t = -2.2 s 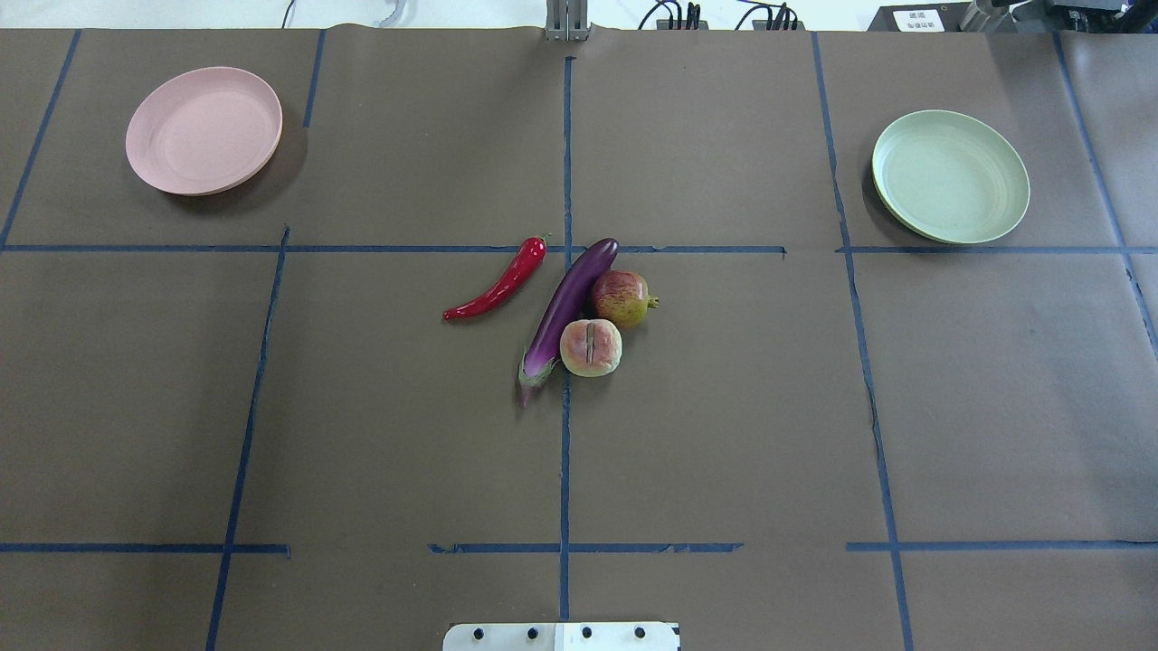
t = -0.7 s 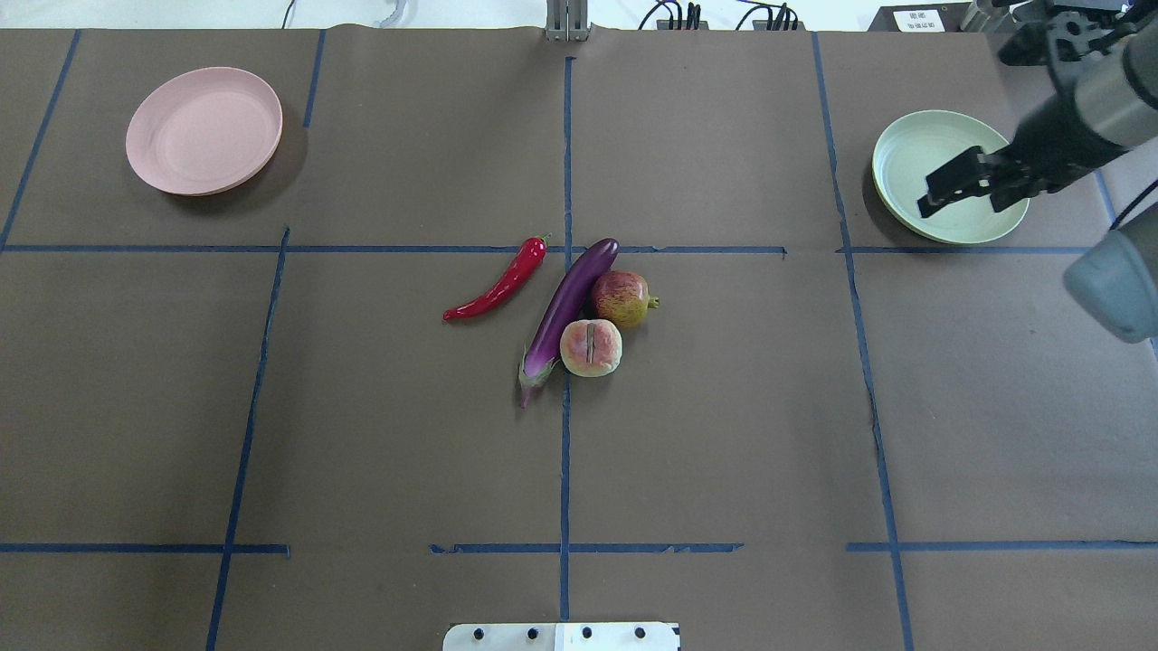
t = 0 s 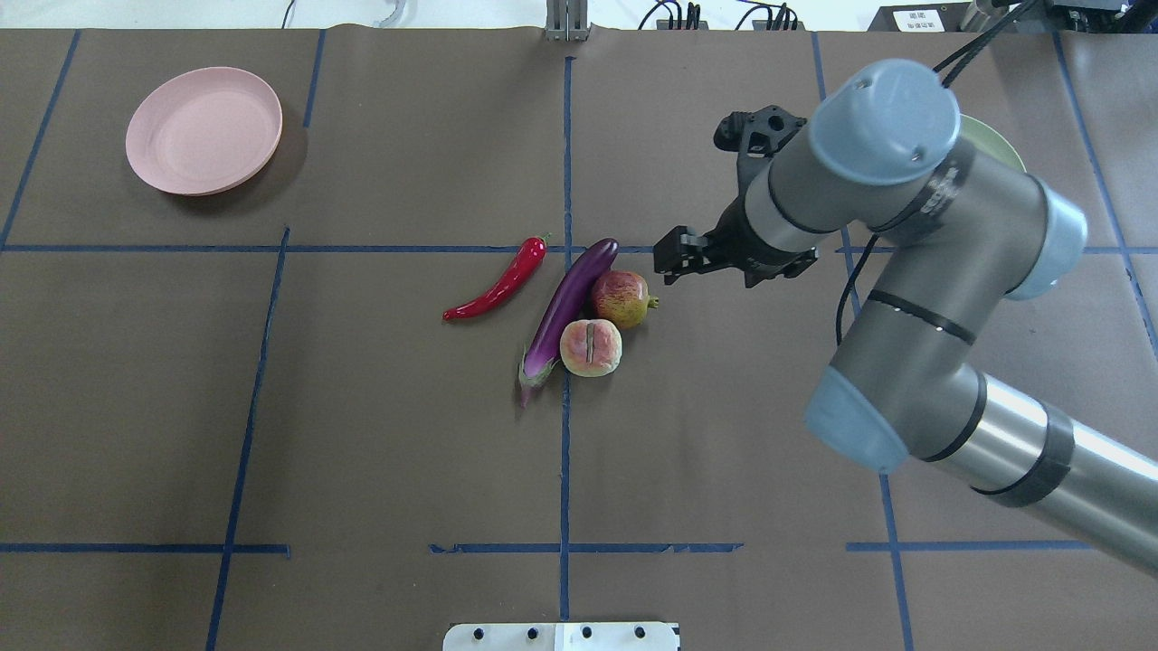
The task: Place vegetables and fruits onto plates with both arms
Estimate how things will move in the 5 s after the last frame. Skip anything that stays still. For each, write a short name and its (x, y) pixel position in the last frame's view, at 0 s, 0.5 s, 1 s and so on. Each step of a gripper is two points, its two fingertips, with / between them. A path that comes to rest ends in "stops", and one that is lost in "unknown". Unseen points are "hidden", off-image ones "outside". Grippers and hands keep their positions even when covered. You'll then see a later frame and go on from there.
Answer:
pale pink peach: (590, 347) (590, 347) (590, 347) (590, 347) (590, 347) (589, 346) (589, 336) (663, 281) (837, 173) (909, 156) (956, 157)
robot's right gripper: (671, 276)/(744, 278) (560, 327)/(636, 330) (545, 329)/(617, 327) (547, 330)/(615, 326) (557, 342)/(623, 336) (559, 345)/(623, 339) (563, 331)/(621, 327) (645, 257)/(707, 248) (803, 176)/(861, 158) (906, 151)/(955, 131) (938, 165)/(980, 144)

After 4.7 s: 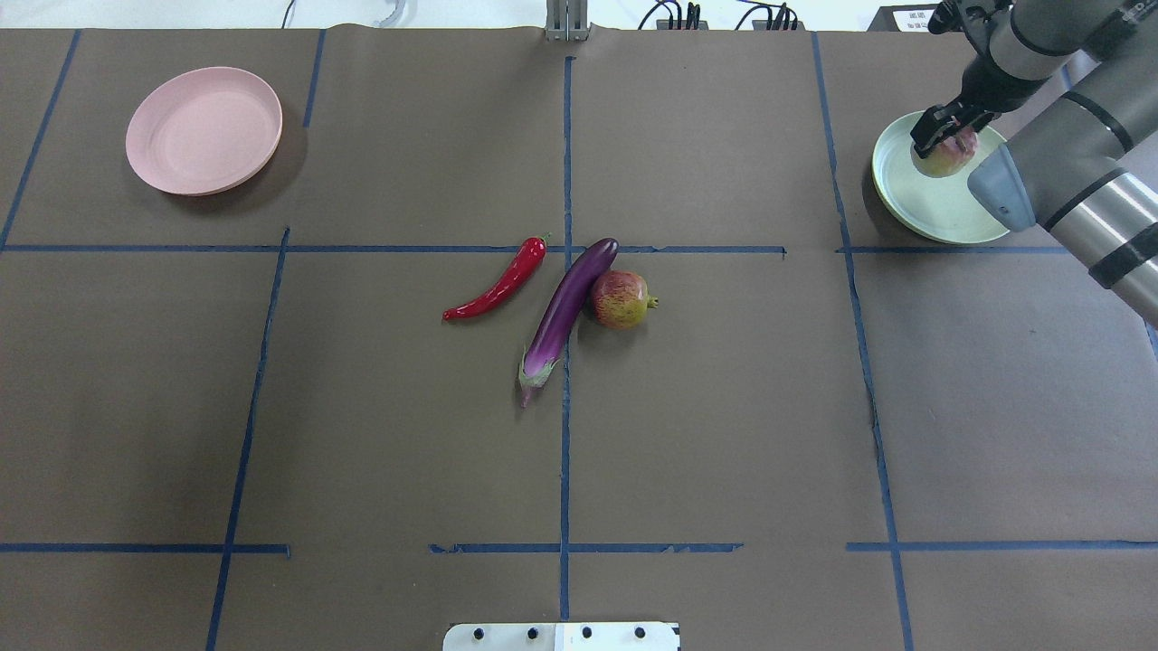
purple eggplant: (565, 315) (565, 315) (565, 315) (565, 315) (565, 315) (565, 315) (565, 315) (563, 311) (541, 291) (433, 217) (311, 140)
robot's left gripper: outside outside outside (19, 198)/(78, 220) (277, 249)/(340, 258) (445, 306)/(512, 309) (504, 343)/(564, 348) (513, 358)/(562, 363) (519, 346)/(547, 346) (428, 283)/(452, 274) (283, 190)/(304, 178)
robot's right gripper: (925, 155)/(970, 134) (940, 167)/(981, 147) (937, 155)/(990, 131) (994, 136)/(1052, 114) (1026, 152)/(1084, 130) (1027, 153)/(1085, 131) (1027, 153)/(1085, 132) (1027, 153)/(1085, 132) (1027, 154)/(1084, 133) stops

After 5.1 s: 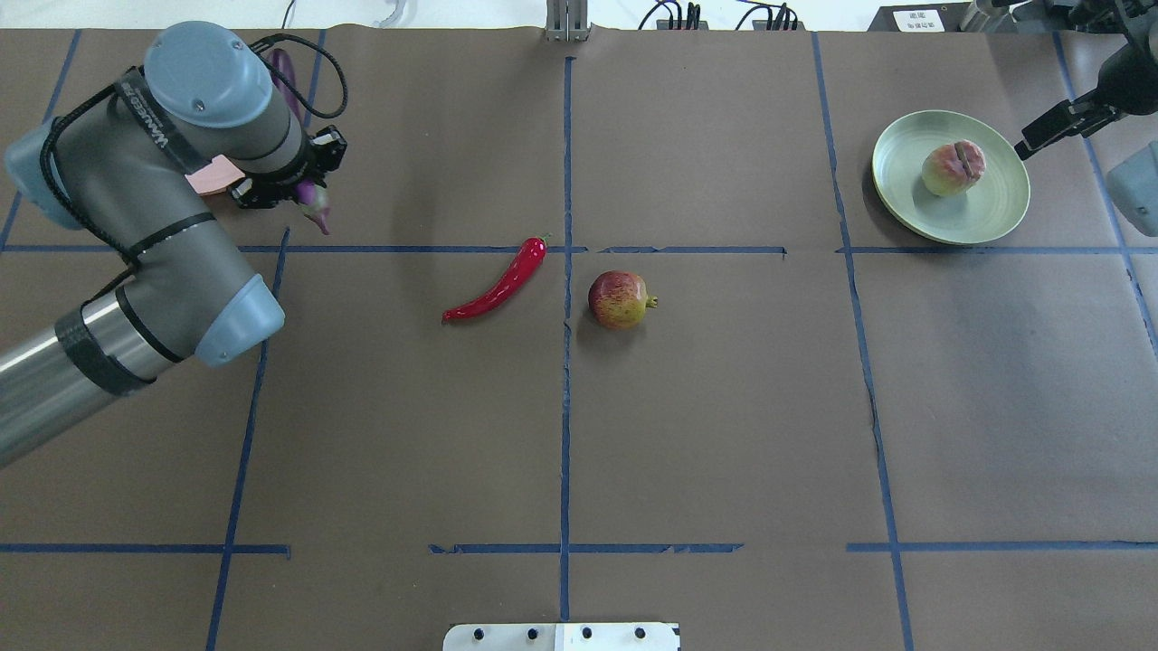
purple eggplant: (299, 136) (175, 102) (161, 105) stops
red-green pomegranate: (621, 298) (621, 298) (621, 298) (621, 298) (621, 298) (621, 298) (620, 298) (618, 298) (618, 295) (710, 211) (807, 137)
robot's left gripper: (259, 180)/(281, 168) (161, 150)/(184, 144) (132, 149)/(172, 144) (95, 147)/(165, 143) (53, 163)/(121, 162) stops
robot's right gripper: (1014, 153)/(1072, 133) (968, 160)/(1027, 143) (931, 169)/(991, 155) (867, 190)/(929, 183) (719, 226)/(788, 226) (586, 274)/(657, 274) (575, 286)/(643, 280) (580, 310)/(645, 299) (582, 303)/(634, 294) (625, 225)/(678, 214) (783, 141)/(834, 121)

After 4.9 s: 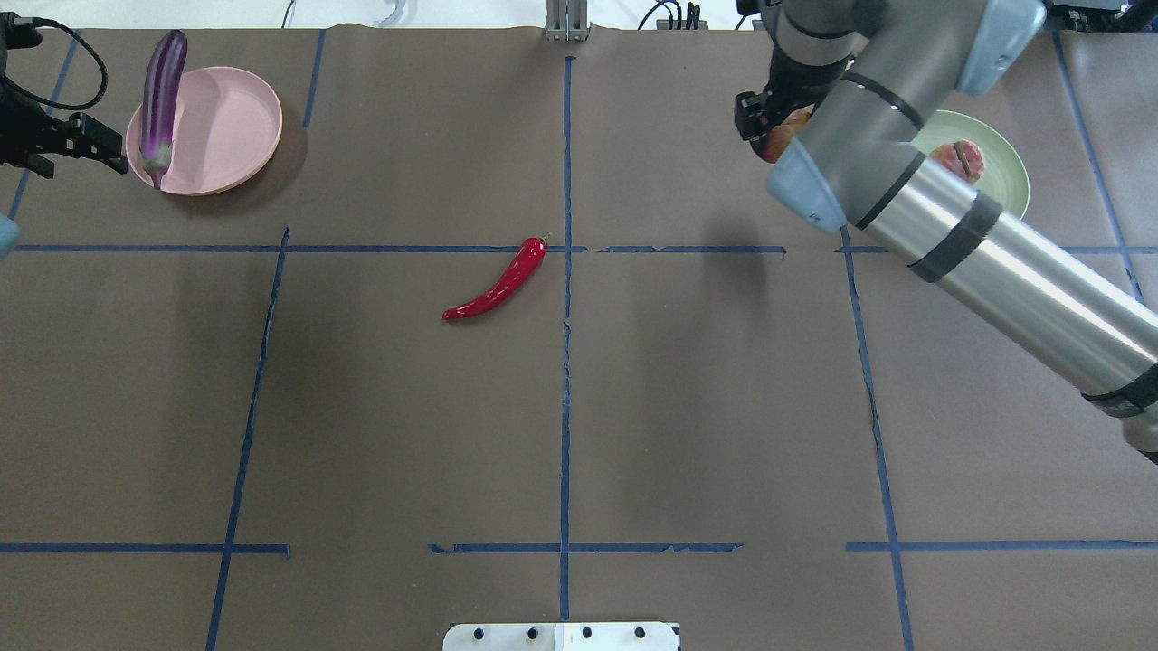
red-green pomegranate: (793, 136) (904, 152) (937, 183) (934, 189) stops
red chili pepper: (501, 286) (501, 286) (501, 286) (501, 286) (501, 286) (501, 286) (501, 286) (503, 289) (477, 267) (381, 184) (279, 136)
robot's left gripper: (54, 172)/(123, 168) (56, 172)/(124, 168) (58, 170)/(126, 166) (61, 169)/(129, 166) (162, 188)/(227, 187) (351, 236)/(411, 241) (459, 257)/(519, 269) (491, 265)/(543, 277) (504, 263)/(522, 265) (364, 148)/(383, 145) (225, 115)/(244, 112)
robot's right gripper: (764, 145)/(816, 126) (883, 162)/(930, 140) (933, 204)/(977, 179) (934, 204)/(979, 179) (912, 171)/(973, 150) (957, 159)/(1020, 143) (972, 171)/(1036, 154) (972, 171)/(1036, 155) (971, 172)/(1035, 156) (966, 175)/(1029, 159) (957, 182)/(1020, 166)

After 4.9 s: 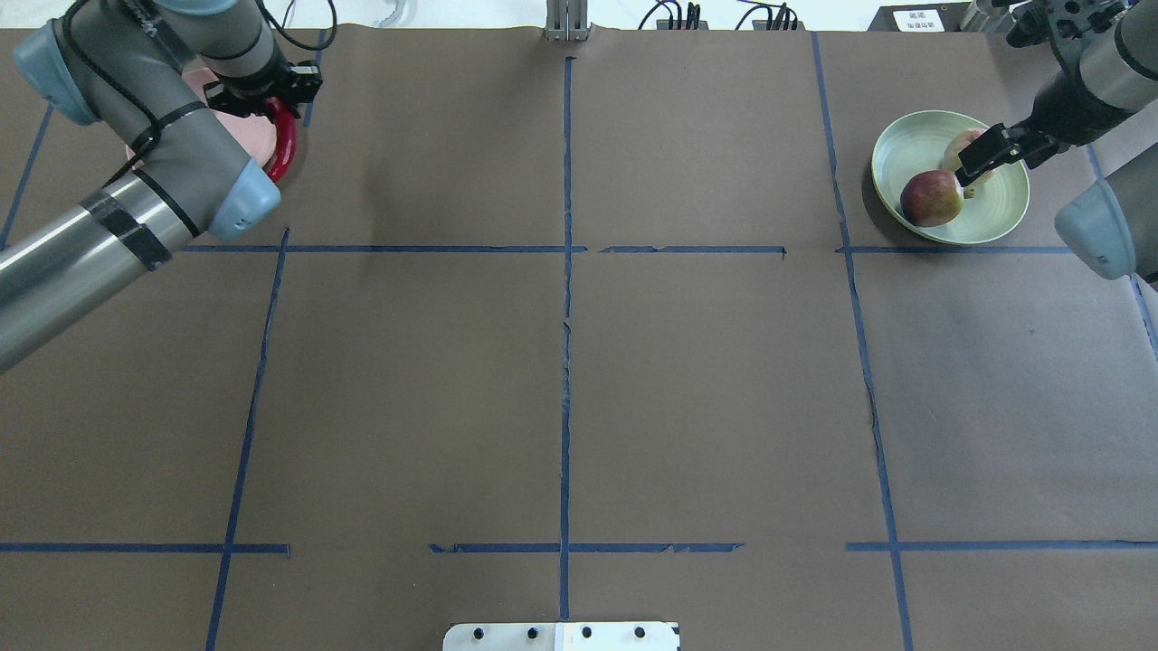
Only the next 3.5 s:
red chili pepper: (280, 136) (263, 139) (245, 141) (236, 143) stops
robot's left gripper: (231, 115)/(251, 111) (203, 112)/(244, 110) (91, 100)/(159, 105) outside outside outside outside outside
robot's right gripper: (958, 182)/(1021, 165) (955, 183)/(1018, 166) (970, 195)/(1033, 178) (1040, 204)/(1103, 189) outside outside outside outside

